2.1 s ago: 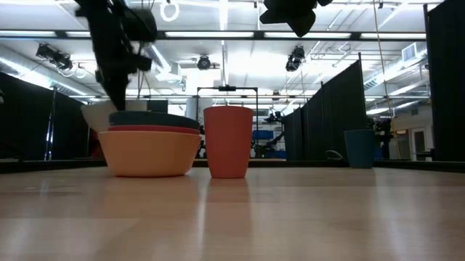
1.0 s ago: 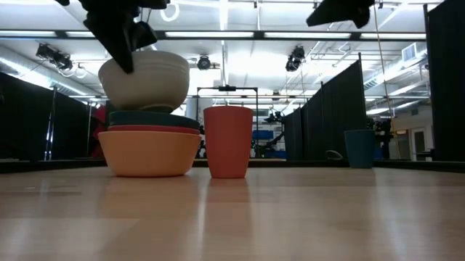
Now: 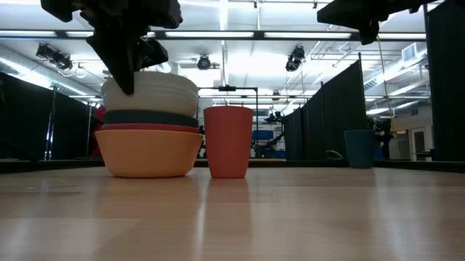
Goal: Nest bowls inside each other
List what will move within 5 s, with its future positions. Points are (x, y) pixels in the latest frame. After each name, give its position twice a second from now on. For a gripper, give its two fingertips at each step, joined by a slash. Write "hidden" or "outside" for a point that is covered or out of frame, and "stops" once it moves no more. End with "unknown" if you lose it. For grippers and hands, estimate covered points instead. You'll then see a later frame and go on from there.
beige bowl: (150, 100) (151, 113) (151, 120) stops
robot's left gripper: (130, 93)/(130, 93) (136, 100)/(134, 99) (145, 101)/(136, 97) (171, 48)/(159, 37) (180, 22)/(166, 8) (174, 34)/(160, 22) (171, 43)/(156, 31) (172, 43)/(158, 32) stops
robot's right gripper: (317, 16)/(317, 18) (316, 15)/(317, 18) (316, 13)/(317, 19) (381, 21)/(373, 32) outside outside outside outside outside outside outside

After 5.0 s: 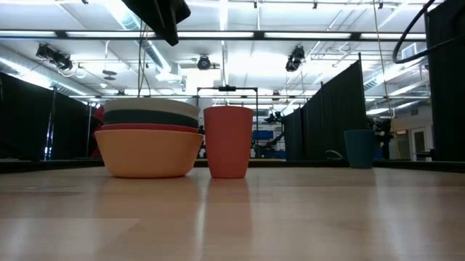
pink bowl: hidden hidden hidden hidden (255, 7) (209, 27) (174, 59) (172, 85) (169, 90) hidden hidden
robot's left gripper: (174, 43)/(161, 32) (175, 43)/(163, 32) (176, 42)/(164, 32) (164, 47)/(156, 42) (146, 15)/(143, 11) (130, 32)/(127, 30) (115, 52)/(113, 50) (117, 54)/(114, 53) (118, 54)/(115, 52) (123, 60)/(120, 58) (122, 84)/(116, 82)
robot's right gripper: outside outside outside outside (263, 19)/(263, 19) (202, 45)/(202, 45) (179, 83)/(179, 83) (182, 94)/(182, 94) (180, 93)/(183, 98) (210, 93)/(213, 99) (235, 98)/(237, 103)

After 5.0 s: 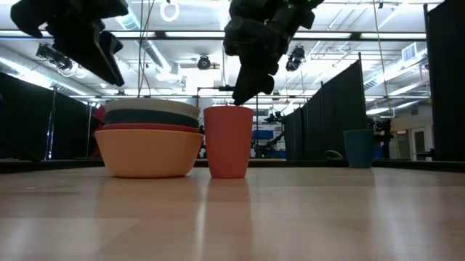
red cup: (228, 141) (228, 141) (228, 141) (228, 141) (228, 141) (228, 141) (228, 141) (234, 140) (240, 138) (243, 137) (252, 137)
robot's left gripper: (122, 84)/(116, 82) (123, 84)/(117, 82) (123, 84)/(118, 82) (125, 82)/(119, 80) (125, 82)/(120, 80) (125, 82)/(120, 80) (125, 82)/(120, 80) (125, 82)/(120, 80) (125, 82)/(120, 80) (128, 118)/(116, 120) (131, 140)/(129, 141)
robot's right gripper: (235, 98)/(237, 103) (239, 105)/(243, 111) (246, 120)/(250, 124) (243, 120)/(248, 124) (240, 108)/(245, 116) (241, 101)/(246, 109) (241, 106)/(246, 114) (244, 119)/(249, 125) (250, 129)/(250, 129) stops

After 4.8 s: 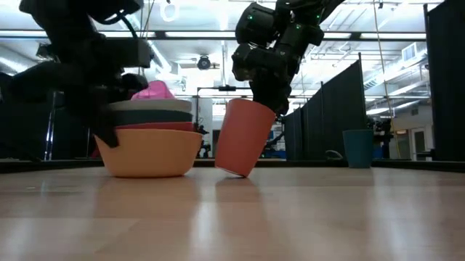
beige bowl: (147, 122) (162, 113) (177, 104) (197, 103) (213, 112) (211, 123) stops
dark teal bowl: (147, 131) (162, 122) (178, 113) (198, 113) (214, 121) (211, 132) stops
red bowl: (147, 144) (162, 136) (178, 126) (200, 125) (214, 135) (211, 145) stops
orange bowl: (148, 152) (162, 145) (179, 136) (201, 135) (216, 144) (211, 153) stops
red cup: (243, 137) (265, 138) (288, 125) (305, 105) (307, 106) (307, 106) (307, 124) (302, 134) (295, 137) (290, 142) (286, 142)
robot's left gripper: (127, 141)/(116, 145) (144, 132)/(142, 133) (164, 120)/(162, 120) (186, 118)/(184, 118) (200, 130)/(195, 131) (210, 114)/(198, 116) (217, 80)/(208, 79) (216, 79)/(208, 77) (216, 79)/(208, 77) (214, 80)/(206, 79) (207, 84)/(198, 84)
robot's right gripper: (250, 129)/(250, 129) (266, 125)/(266, 125) (293, 100)/(293, 100) (311, 95)/(311, 95) (313, 96)/(313, 96) (317, 101)/(317, 101) (327, 122)/(327, 122) (312, 127)/(313, 127) (305, 124)/(305, 125) (298, 116)/(300, 121) (289, 99)/(292, 107)

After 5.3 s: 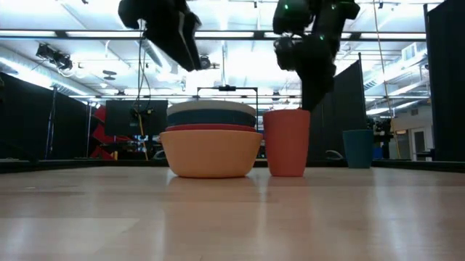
dark teal cup: (360, 149) (360, 149) (360, 149) (360, 149) (361, 149) (361, 146) (324, 125) (255, 68) (216, 1) hidden hidden
robot's left gripper: (199, 70)/(192, 71) (188, 62)/(184, 65) (181, 75)/(177, 78) (187, 73)/(184, 75) (188, 73)/(185, 75) (186, 74)/(183, 76) (181, 75)/(178, 78) (159, 38)/(153, 34) (147, 24)/(136, 13) (151, 5)/outside outside
robot's right gripper: (303, 112)/(306, 115) (322, 121)/(326, 119) (336, 125)/(342, 123) (345, 127)/(352, 124) (355, 138)/(361, 136) (354, 140)/(355, 140) (315, 117)/(315, 117) (257, 55)/(257, 55) outside outside outside

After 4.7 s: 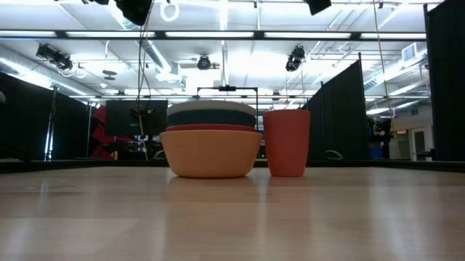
dark teal cup: hidden (198, 11) (196, 10) (195, 8) (191, 7) (185, 7) (175, 8) (164, 8) (161, 8) (167, 8) (177, 5)
robot's left gripper: outside outside (184, 3)/outside outside outside outside outside outside (189, 1)/outside (189, 0)/outside outside

